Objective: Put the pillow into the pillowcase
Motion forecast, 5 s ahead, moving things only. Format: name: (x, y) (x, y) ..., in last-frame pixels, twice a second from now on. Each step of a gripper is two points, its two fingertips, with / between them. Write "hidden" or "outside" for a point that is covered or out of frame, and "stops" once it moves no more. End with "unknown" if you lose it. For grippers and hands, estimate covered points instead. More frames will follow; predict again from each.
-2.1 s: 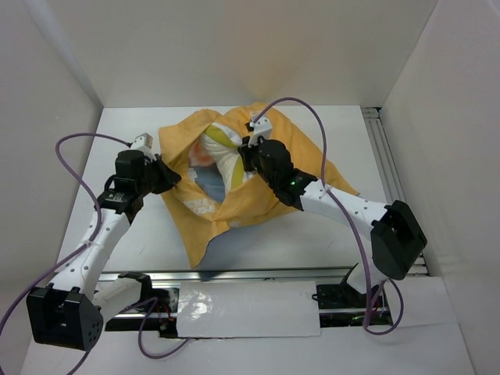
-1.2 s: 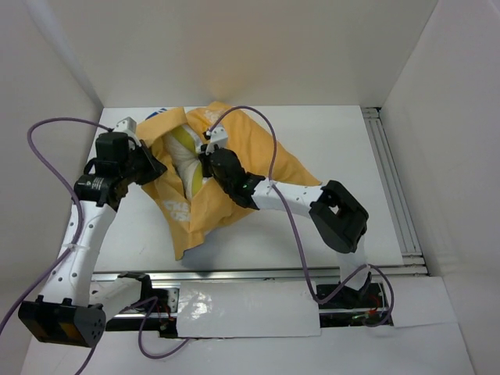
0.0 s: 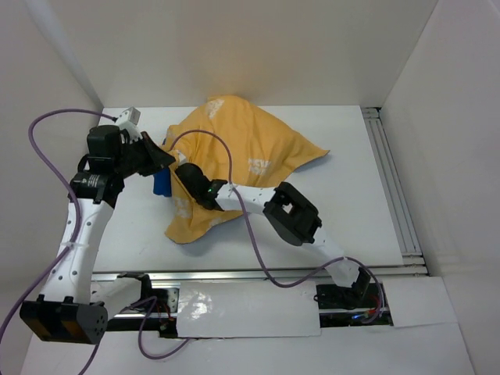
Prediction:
yellow and blue Mickey Mouse pillowcase: (230, 162) (234, 166) (234, 168) (231, 175) (228, 180) (221, 185) (217, 195) (217, 195) (218, 194) (214, 175) (217, 166)
robot's left gripper: (175, 157)/(175, 157) (178, 161)/(178, 161) (184, 176)/(184, 176) (170, 184)/(170, 184) (156, 205)/(178, 191) (165, 196)/(180, 187) (166, 194)/(177, 187) (134, 200)/(152, 182) (147, 198)/(147, 198) (149, 149)/(149, 149) (155, 141)/(155, 141)
robot's right gripper: (185, 187)/(185, 186) (187, 199)/(199, 187) (201, 197)/(218, 182) (210, 179)/(229, 165) (217, 196)/(234, 181) (220, 179)/(220, 179) (215, 220)/(222, 198) (238, 180)/(262, 166) (285, 161)/(310, 164) (310, 165)/(331, 173) (310, 175)/(310, 175)

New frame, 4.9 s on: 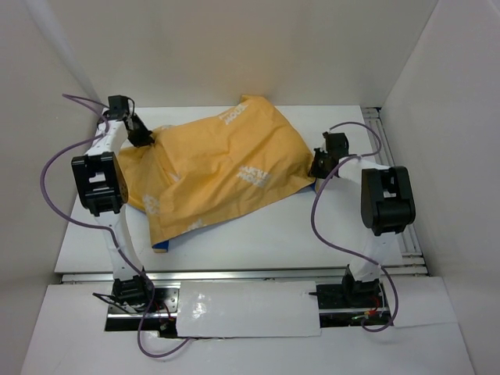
yellow and blue Mickey Mouse pillowcase: (216, 168) (225, 147) (245, 159) (246, 158) (246, 158) (246, 158) (246, 158) (246, 158) (246, 158) (250, 158) (250, 157)
robot's left gripper: (154, 141)/(154, 141) (147, 111)/(147, 111) (130, 127)/(149, 114) (129, 142)/(148, 129) (137, 225)/(154, 206) (144, 236)/(158, 218) (150, 227)/(153, 224) (152, 220)/(152, 220) (141, 200)/(141, 200) (149, 233)/(165, 214) (159, 227)/(174, 209)
robot's right gripper: (310, 175)/(310, 175) (347, 120)/(347, 120) (351, 160)/(370, 171) (329, 145)/(353, 153) (342, 166)/(362, 183) (348, 188)/(364, 208) (352, 188)/(365, 209) (352, 184)/(359, 196) (365, 158)/(365, 158) (369, 145)/(369, 145) (370, 144)/(370, 144)

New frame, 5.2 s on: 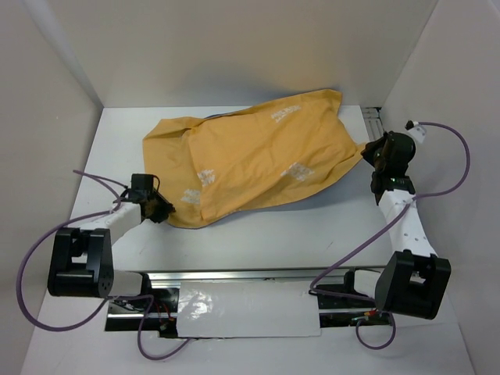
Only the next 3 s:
yellow and blue Mickey Mouse pillowcase: (251, 156) (268, 132) (293, 97) (295, 86) (293, 98) (272, 170) (239, 203)
robot's left gripper: (170, 215)/(174, 211) (166, 192)/(166, 192) (119, 124)/(119, 124) (97, 103)/(97, 103) (38, 80)/(38, 80) (55, 96)/(55, 96) (105, 152)/(123, 136)
robot's right gripper: (369, 144)/(369, 144) (370, 89)/(370, 89) outside outside outside outside (353, 101)/(377, 113)

